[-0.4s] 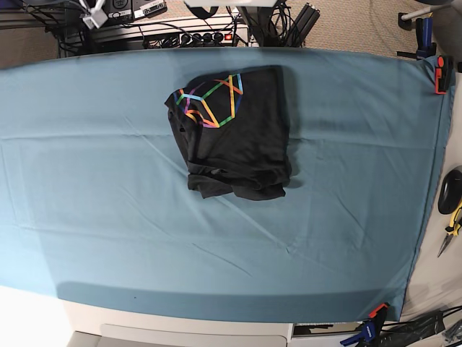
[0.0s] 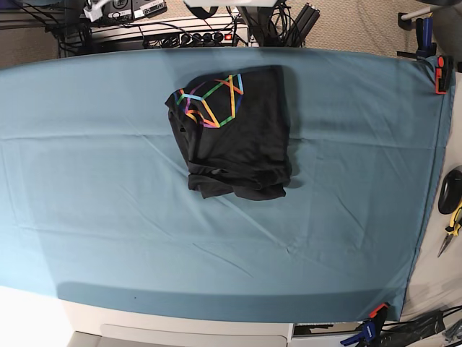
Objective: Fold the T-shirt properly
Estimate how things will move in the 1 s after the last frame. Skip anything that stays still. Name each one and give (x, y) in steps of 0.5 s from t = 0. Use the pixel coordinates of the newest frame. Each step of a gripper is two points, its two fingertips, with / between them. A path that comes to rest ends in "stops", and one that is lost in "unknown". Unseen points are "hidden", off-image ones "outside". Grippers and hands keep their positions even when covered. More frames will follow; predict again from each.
robot's left gripper: outside (352, 7)/(339, 6) (312, 13)/(299, 12)
robot's right gripper: outside (139, 39)/(129, 37) (174, 24)/(163, 23)

